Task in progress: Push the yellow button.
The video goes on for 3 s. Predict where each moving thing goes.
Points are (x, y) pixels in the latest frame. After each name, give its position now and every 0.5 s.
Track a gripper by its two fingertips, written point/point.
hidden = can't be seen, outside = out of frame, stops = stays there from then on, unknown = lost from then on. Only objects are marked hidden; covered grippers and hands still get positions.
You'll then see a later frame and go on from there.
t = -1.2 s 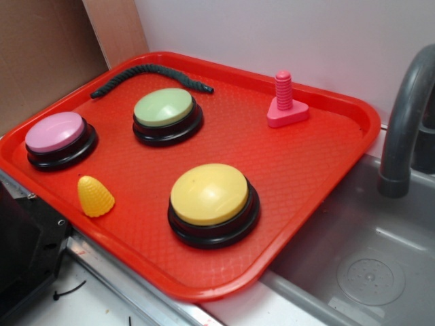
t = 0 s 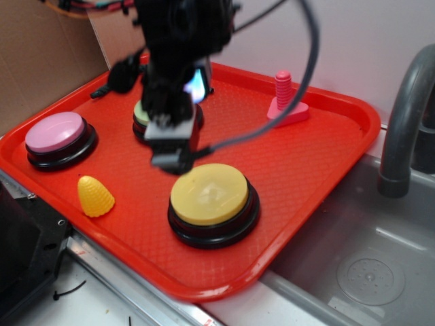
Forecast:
robot's right gripper: (202, 99)/(194, 151) (191, 176)/(176, 226) (196, 177)/(183, 227) (222, 178)/(212, 224) (213, 177)/(206, 220) (195, 135)/(193, 174) (171, 116)/(176, 154)

